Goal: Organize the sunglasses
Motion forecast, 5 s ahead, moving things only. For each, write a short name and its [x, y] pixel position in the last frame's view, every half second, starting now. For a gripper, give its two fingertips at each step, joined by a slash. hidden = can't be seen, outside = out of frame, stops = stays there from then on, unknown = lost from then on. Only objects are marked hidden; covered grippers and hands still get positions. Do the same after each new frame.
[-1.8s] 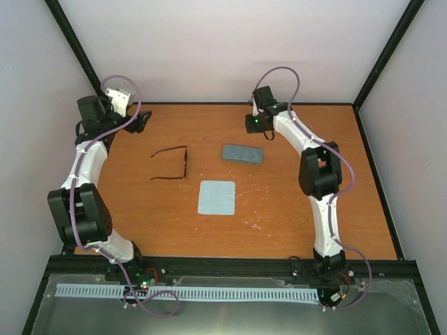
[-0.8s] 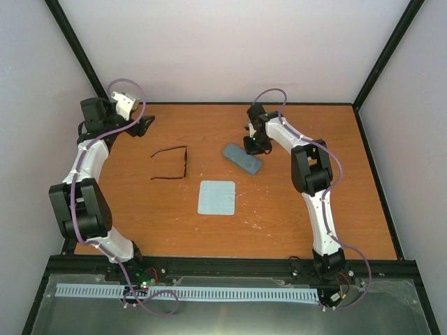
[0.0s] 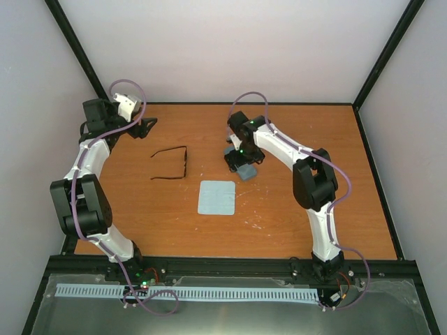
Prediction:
grey glasses case with green lining: [240, 163] [240, 163] [239, 164] [236, 164] [227, 153] [217, 143] [213, 142] [211, 143] [212, 143] [215, 141] [220, 140]
robot's left gripper: [142, 109]/[156, 120] [142, 110]/[157, 121] [143, 111]/[157, 121] [155, 116]/[168, 127] [180, 124]/[188, 134] [194, 130]/[200, 139] [201, 129]/[206, 137] [202, 129]/[206, 138] [202, 131]/[206, 142] [200, 134]/[205, 144] [200, 140]/[206, 150]
robot's right gripper: [232, 170]/[251, 162] [233, 174]/[252, 164] [233, 171]/[247, 164] [231, 171]/[245, 165] [228, 152]/[241, 153] [215, 146]/[222, 151] [208, 146]/[214, 150] [209, 145]/[214, 150] [210, 147]/[216, 153] [215, 145]/[220, 151] [217, 138]/[220, 142]

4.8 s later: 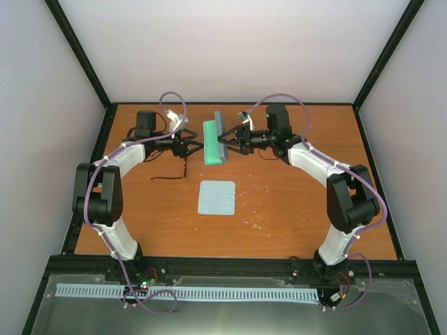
grey glasses case with green lining: [216, 139] [226, 143] [241, 160] [244, 163] [244, 163] [244, 163] [244, 163] [244, 163] [245, 163] [248, 164] [250, 168]
robot's left gripper: [198, 136]/[204, 146] [193, 131]/[201, 142] [189, 132]/[198, 142] [190, 134]/[198, 143] [209, 135]/[215, 144] [229, 138]/[232, 147] [242, 137]/[243, 146] [244, 140]/[245, 148] [244, 144]/[244, 149] [243, 149]/[243, 149] [240, 155]/[240, 155]
robot's right gripper: [218, 140]/[222, 145] [230, 144]/[236, 148] [241, 161]/[249, 168] [244, 161]/[252, 168] [244, 161]/[254, 168] [246, 162]/[257, 169] [257, 148]/[269, 153] [266, 152]/[277, 158] [267, 153]/[278, 160] [268, 155]/[278, 162] [276, 168]/[283, 173]

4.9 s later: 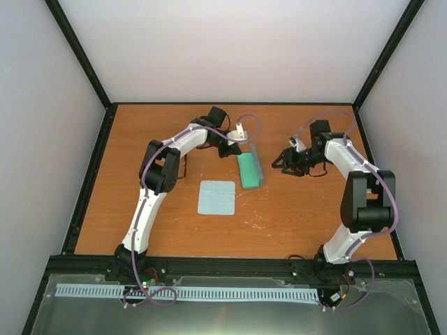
robot's left gripper: [240, 154]/[240, 154] [237, 160]/[237, 160] [237, 160]/[237, 160] [237, 160]/[237, 160] [229, 160]/[230, 163] [225, 162]/[228, 166] [230, 174]/[235, 181] [225, 162]/[232, 171] [220, 163]/[229, 174] [213, 154]/[217, 161] [209, 170]/[213, 175]
robot's right gripper: [273, 166]/[282, 171] [278, 201]/[278, 201] [265, 201]/[265, 202] [261, 194]/[262, 195] [263, 181]/[264, 181] [266, 162]/[266, 162] [268, 157]/[268, 157] [268, 163]/[268, 163] [270, 165]/[272, 166] [249, 167]/[257, 168] [225, 180]/[232, 179]

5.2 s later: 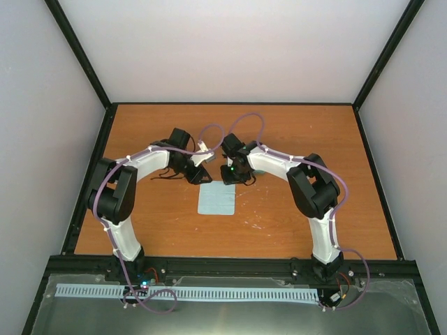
robot's left gripper: [208, 176]/[211, 181] [206, 176]/[210, 181] [203, 176]/[208, 182] [202, 179]/[206, 183] [202, 182]/[203, 182] [202, 183]/[202, 183] [204, 175]/[204, 175] [203, 178]/[203, 178] [202, 183]/[202, 183] [201, 187]/[201, 187] [200, 195]/[200, 195]
robot's right gripper: [225, 183]/[232, 182] [227, 186]/[236, 185] [230, 186]/[232, 186] [231, 186]/[231, 186] [231, 186]/[231, 186] [231, 186]/[231, 186] [231, 186]/[232, 186] [230, 185]/[231, 185] [230, 188]/[231, 188] [228, 196]/[229, 196] [225, 200]/[231, 199]

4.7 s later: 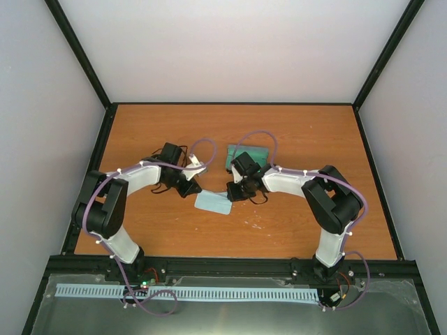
light blue cleaning cloth: [214, 202] [214, 202] [213, 203] [212, 204] [212, 204] [212, 204] [212, 204] [212, 204] [213, 203] [221, 197] [231, 187]
robot's left gripper: [200, 190]/[200, 190] [202, 198]/[202, 198] [198, 204]/[198, 204] [195, 196]/[199, 204] [192, 189]/[197, 197] [193, 187]/[199, 195] [193, 191]/[198, 197] [197, 192]/[199, 195] [199, 195]/[199, 195] [209, 189]/[209, 189] [218, 176]/[218, 176]
robot's right gripper: [228, 197]/[229, 197] [227, 200]/[235, 198] [227, 193]/[236, 192] [225, 195]/[237, 193] [223, 203]/[232, 200] [227, 202]/[230, 201] [228, 202]/[230, 201] [229, 201]/[230, 201] [230, 200]/[230, 200] [238, 192]/[239, 192] [250, 186]/[250, 186]

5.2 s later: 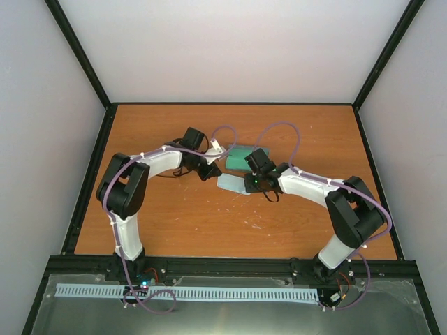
light blue cleaning cloth: [234, 184] [241, 174] [244, 170] [245, 168] [245, 167] [245, 166] [245, 165] [248, 165] stops
robot's left gripper: [220, 174]/[220, 174] [226, 165]/[226, 165] [229, 161]/[229, 161] [230, 159]/[230, 159] [231, 157]/[231, 157] [231, 157]/[231, 157] [232, 157]/[232, 157] [230, 156]/[232, 158] [227, 156]/[231, 161] [198, 136]/[200, 138] [179, 151]/[181, 152]
robot's right gripper: [252, 184]/[253, 184] [259, 171]/[260, 171] [262, 168]/[262, 168] [262, 167]/[262, 167] [261, 164]/[262, 164] [262, 164]/[263, 164] [263, 164]/[264, 164] [262, 163]/[268, 164] [266, 159]/[274, 160] [244, 149]/[250, 149] [215, 150]/[223, 149]

